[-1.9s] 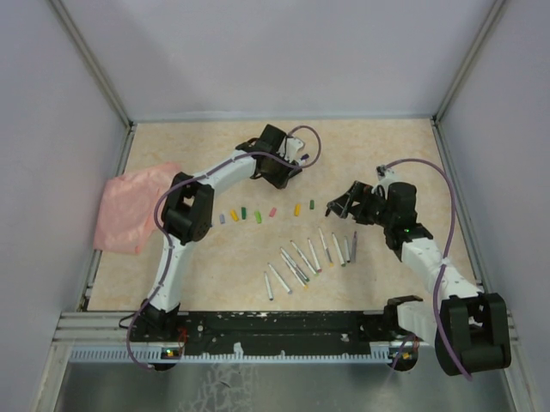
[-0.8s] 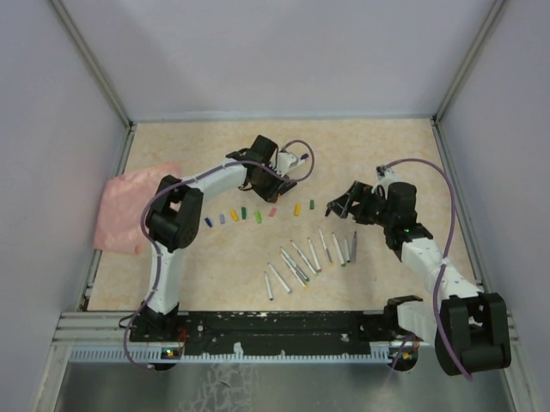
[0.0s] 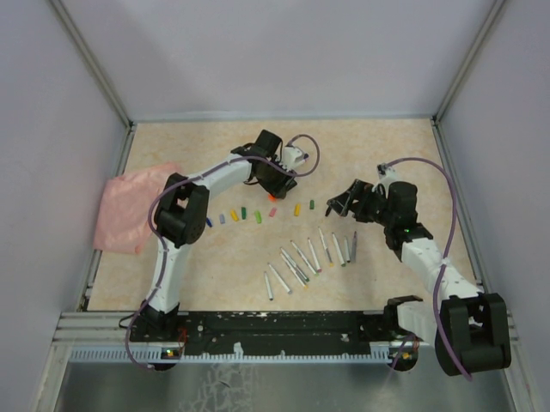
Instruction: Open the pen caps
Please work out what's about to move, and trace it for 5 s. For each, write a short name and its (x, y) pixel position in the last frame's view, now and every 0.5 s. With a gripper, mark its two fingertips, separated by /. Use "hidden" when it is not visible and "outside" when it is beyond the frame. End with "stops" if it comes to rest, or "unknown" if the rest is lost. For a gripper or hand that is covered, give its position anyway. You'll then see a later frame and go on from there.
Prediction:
black highlighter with orange tip: (287, 187) (286, 186) (286, 186) (285, 195) (280, 214) hidden hidden hidden hidden (290, 245) (298, 232)
orange highlighter cap: (272, 197) (272, 195) (272, 195) (270, 204) (265, 222) (260, 237) (260, 247) hidden hidden (269, 240) (288, 221)
robot's left gripper: (275, 188)/(284, 197) (277, 190)/(281, 194) (276, 189)/(280, 193) (275, 188)/(279, 191) (270, 219)/(274, 221) (266, 233)/(269, 235) (268, 243)/(271, 245) (268, 247)/(271, 249) (266, 232)/(273, 237) (251, 183)/(266, 199) (258, 180)/(266, 196)
robot's right gripper: (329, 201)/(347, 205) (329, 201)/(347, 205) (328, 201)/(346, 204) (317, 206)/(333, 199) (298, 232)/(309, 209) (281, 249)/(282, 224) (276, 250)/(274, 233) (276, 246)/(275, 241) (276, 242)/(276, 237) (279, 248)/(280, 244) (292, 231)/(294, 228)

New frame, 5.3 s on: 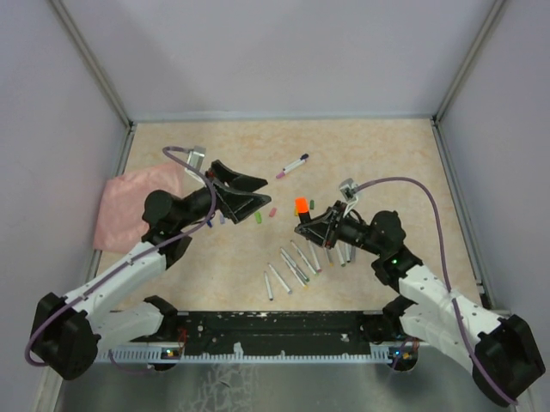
black highlighter with orange tip: (305, 221) (302, 220) (299, 221) (298, 221) (299, 217) (302, 206) (296, 167) (281, 131) (279, 173) (278, 211) (284, 216)
orange highlighter cap: (302, 205) (298, 204) (294, 204) (293, 205) (295, 202) (298, 189) (289, 150) (271, 117) (273, 158) (275, 196) (282, 200)
robot's left gripper: (266, 181)/(270, 196) (283, 195)/(287, 207) (292, 199)/(296, 208) (297, 200)/(300, 205) (302, 201)/(302, 201) (304, 179)/(304, 180) (297, 137)/(298, 138) (275, 99)/(276, 100) (278, 165)/(278, 165) (282, 191)/(282, 192) (290, 196)/(290, 197)
robot's right gripper: (296, 226)/(297, 225) (292, 227)/(292, 226) (289, 228)/(290, 227) (288, 229)/(289, 228) (288, 230)/(288, 228) (291, 213)/(291, 212) (292, 211)/(293, 210) (290, 230)/(291, 229) (297, 220)/(305, 209) (286, 216)/(291, 208) (278, 219)/(279, 215)

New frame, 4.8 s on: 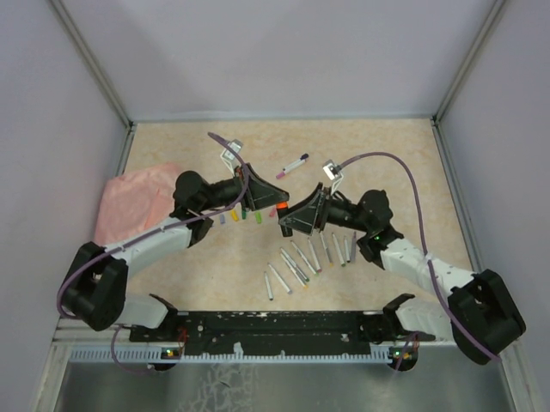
black highlighter with orange tip: (284, 217) (286, 214) (289, 196) (290, 190) (288, 202) (301, 220) (339, 221) (365, 233) (377, 239) stops
orange highlighter cap: (281, 201) (284, 197) (288, 178) (288, 154) (271, 119) (252, 115) (286, 176) (332, 204) (354, 216) stops
robot's left gripper: (289, 195)/(289, 196) (292, 191)/(292, 192) (294, 169)/(293, 170) (297, 152)/(297, 153) (239, 68)/(240, 68) (247, 108)/(248, 109) (299, 179)/(299, 179) (349, 210)/(350, 210) (360, 212)/(362, 212) (357, 214)/(360, 214) (353, 208)/(363, 209)
robot's right gripper: (279, 219)/(281, 213) (278, 215)/(278, 214) (280, 196)/(281, 195) (284, 180)/(284, 179) (274, 219)/(275, 219) (290, 215)/(290, 214) (340, 221)/(342, 221) (369, 235)/(371, 237) (375, 237)/(377, 239) stops

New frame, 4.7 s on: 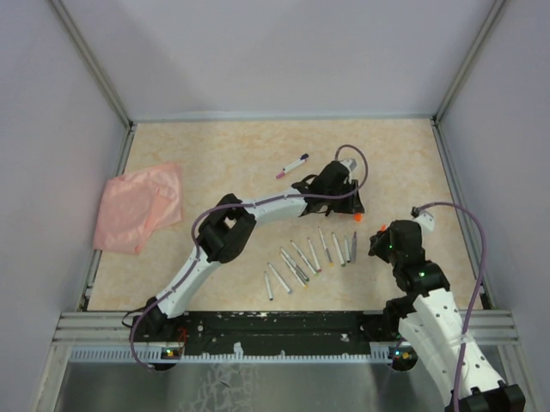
black highlighter with orange tip: (376, 240) (375, 244) (373, 249) (370, 250) (364, 250) stops
robot's left gripper: (356, 211)/(363, 211) (346, 203)/(358, 204) (287, 179)/(299, 183) (256, 202)/(270, 205) (253, 200)/(268, 205) (249, 199)/(266, 205) (258, 185)/(272, 190) (277, 174)/(286, 178) (278, 174)/(285, 179) (279, 176)/(283, 179) (281, 181)/(282, 182)
robot's right gripper: (375, 239)/(377, 241) (372, 243)/(375, 245) (370, 252)/(372, 253) (367, 250)/(369, 251) (363, 246)/(371, 251) (362, 236)/(373, 241) (338, 220)/(350, 224) (328, 206)/(339, 209) stops

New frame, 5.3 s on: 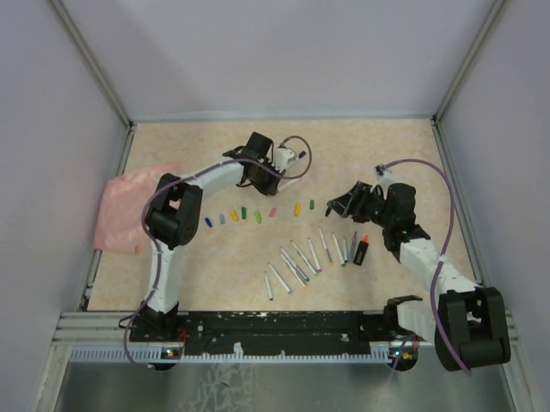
white marker with pink tip: (288, 185) (288, 186) (287, 186) (284, 181) (279, 189) (278, 216) hidden hidden hidden (292, 236) (311, 222)
pink marker cap: hidden hidden (273, 195) (270, 190) (265, 199) (261, 232) (258, 241) hidden (261, 231) (275, 226) (307, 202)
robot's left gripper: (273, 192)/(275, 194) (273, 187)/(280, 193) (278, 191)/(280, 193) (275, 186)/(275, 186) (271, 195)/(271, 195) (266, 231)/(266, 231) (265, 236)/(265, 236) (264, 237)/(264, 237) (260, 208)/(266, 212) (248, 176)/(262, 186) (257, 185)/(265, 187)
robot's right gripper: (329, 202)/(339, 205) (329, 201)/(339, 203) (332, 201)/(342, 204) (330, 201)/(339, 202) (317, 210)/(325, 203) (280, 230)/(283, 208) (274, 246)/(270, 228) (271, 236)/(271, 235) (276, 230)/(276, 229) (285, 236)/(286, 234) (307, 220)/(308, 219)

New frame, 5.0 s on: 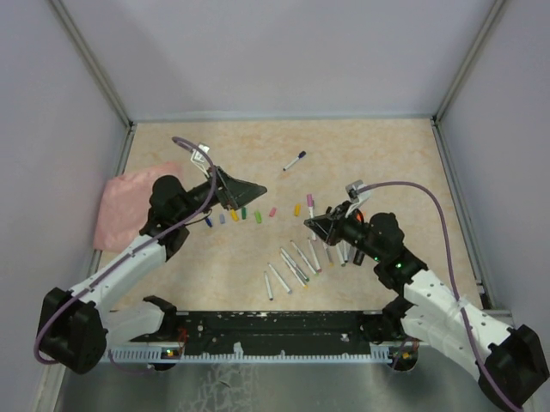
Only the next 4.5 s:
white marker with pink tip: (312, 221) (306, 222) (301, 224) (301, 224) (301, 220) (301, 224) (302, 229) (289, 242) (262, 259) (252, 278)
pink marker cap: (309, 200) (304, 201) (298, 203) (298, 203) (298, 198) (281, 140) (259, 137) (221, 196) (197, 228) (196, 230)
robot's left gripper: (258, 185)/(265, 187) (281, 196)/(292, 197) (294, 192)/(303, 192) (303, 199)/(307, 199) (305, 194)/(306, 194) (313, 164)/(313, 164) (269, 107)/(270, 107) (219, 195)/(220, 195) (196, 230)/(197, 230) (193, 228)/(195, 227)
robot's right gripper: (307, 219)/(308, 219) (301, 221)/(302, 221) (296, 223)/(296, 223) (294, 223)/(295, 223) (295, 222)/(295, 222) (301, 203)/(302, 203) (296, 230)/(297, 230) (288, 243)/(288, 243) (251, 262)/(252, 261) (249, 280)/(251, 280)

